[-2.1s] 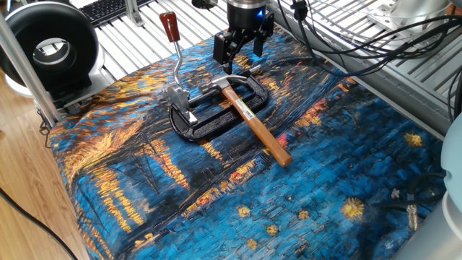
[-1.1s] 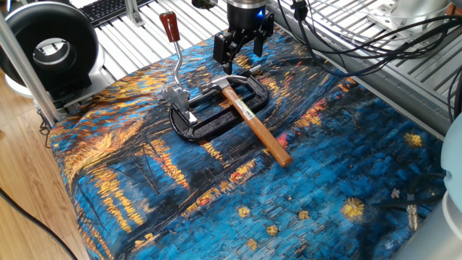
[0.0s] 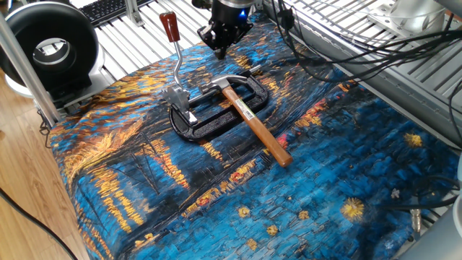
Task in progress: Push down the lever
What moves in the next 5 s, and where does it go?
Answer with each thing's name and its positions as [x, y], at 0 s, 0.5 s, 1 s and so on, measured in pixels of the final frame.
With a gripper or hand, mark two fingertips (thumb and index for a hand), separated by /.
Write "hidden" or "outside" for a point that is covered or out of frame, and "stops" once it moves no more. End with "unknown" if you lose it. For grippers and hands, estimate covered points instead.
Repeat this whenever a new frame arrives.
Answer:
gripper: [217, 57]/[218, 57] [223, 54]/[224, 54] [224, 55]/[224, 54] [223, 55]/[223, 55] [214, 52]/[215, 52] [191, 47]/[199, 44] [184, 45]/[195, 40] [180, 44]/[192, 39] [178, 46]/[191, 39] [178, 50]/[191, 43] [180, 55]/[193, 48]

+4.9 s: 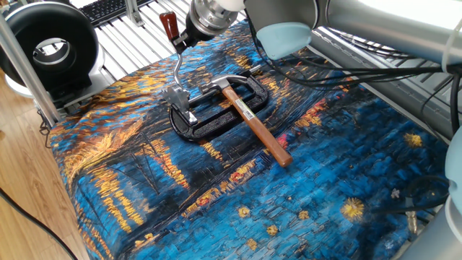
human hand with wristwatch: outside outside outside outside outside outside outside outside [134, 71]/[152, 61] [157, 97]/[172, 86] [160, 101]/[173, 87]
gripper: [178, 52]/[191, 45] [182, 61]/[195, 55] [176, 61]/[189, 56] [175, 58]/[187, 53] [173, 56]/[184, 51] [173, 55]/[182, 52] [172, 55]/[181, 51] [172, 55]/[181, 52] [177, 57]/[186, 53] [168, 57]/[177, 52] [159, 52]/[168, 47]

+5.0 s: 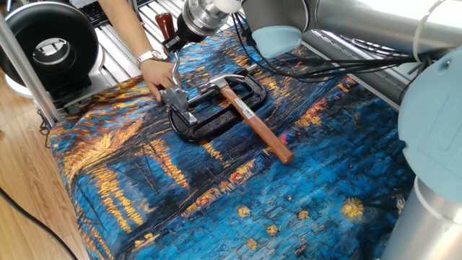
gripper: [159, 52]/[168, 47] [167, 53]/[175, 48] [167, 53]/[175, 49] [172, 52]/[178, 49] [177, 53]/[178, 53] [178, 54]/[179, 54] [187, 69]/[187, 69] [190, 78]/[196, 75] [176, 63]/[185, 58] [169, 52]/[179, 46] [167, 51]/[179, 43]

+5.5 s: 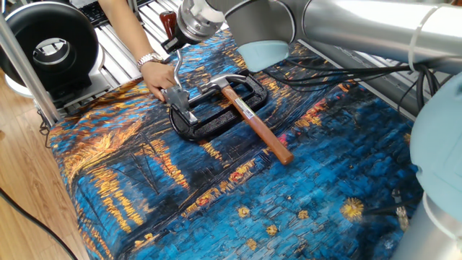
human hand with wristwatch: [164, 100]/[175, 87] [165, 100]/[176, 88] [165, 100]/[176, 88] [166, 101]/[177, 89] [167, 101]/[177, 89] [167, 101]/[178, 90] [162, 97]/[173, 88] [147, 87]/[163, 83] [142, 82]/[159, 81] outside outside
gripper: [170, 50]/[180, 44] [178, 50]/[179, 49] [185, 60]/[185, 60] [188, 62]/[189, 61] [187, 69]/[197, 64] [186, 65]/[199, 56] [187, 64]/[200, 54] [191, 63]/[198, 59] [182, 56]/[184, 55] [183, 62]/[186, 60] [186, 57]/[188, 56]

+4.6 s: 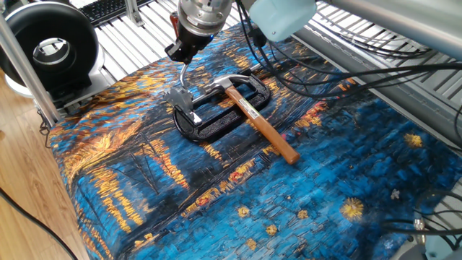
gripper: [183, 62]/[186, 61] [186, 56]/[188, 54] [173, 31]/[174, 31] [176, 25]/[178, 24] [180, 11]/[181, 11] outside outside outside [167, 7]/[169, 6] [158, 1]/outside outside

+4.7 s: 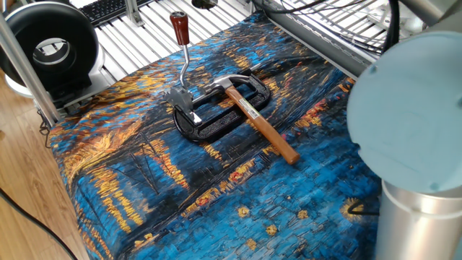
human hand with wristwatch: outside outside outside outside outside outside outside [152, 92]/[171, 87] [158, 98]/[173, 89] [166, 104]/[176, 91] [172, 109]/[178, 93]
gripper: outside outside [148, 1]/outside [156, 2]/outside [160, 9]/[166, 6] [165, 15]/[172, 12] [170, 20]/[177, 16] [168, 24]/[175, 21] [161, 25]/[168, 22] [161, 25]/[168, 22] [171, 25]/[178, 22]

